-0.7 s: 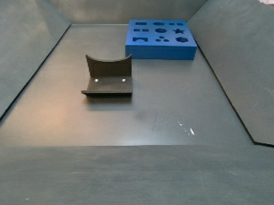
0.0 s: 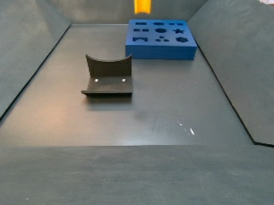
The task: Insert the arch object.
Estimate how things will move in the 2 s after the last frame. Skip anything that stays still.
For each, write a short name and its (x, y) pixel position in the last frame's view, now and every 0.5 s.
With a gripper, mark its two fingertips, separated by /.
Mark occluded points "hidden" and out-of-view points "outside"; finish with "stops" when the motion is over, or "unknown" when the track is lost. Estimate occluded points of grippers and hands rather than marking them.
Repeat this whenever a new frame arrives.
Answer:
orange arch peg: (143, 5) (141, 15) (140, 23) (138, 32) (139, 34)
robot gripper: outside (131, 15)/(151, 15) (130, 21)/(149, 20) (129, 30)/(147, 29) (130, 32)/(148, 30)

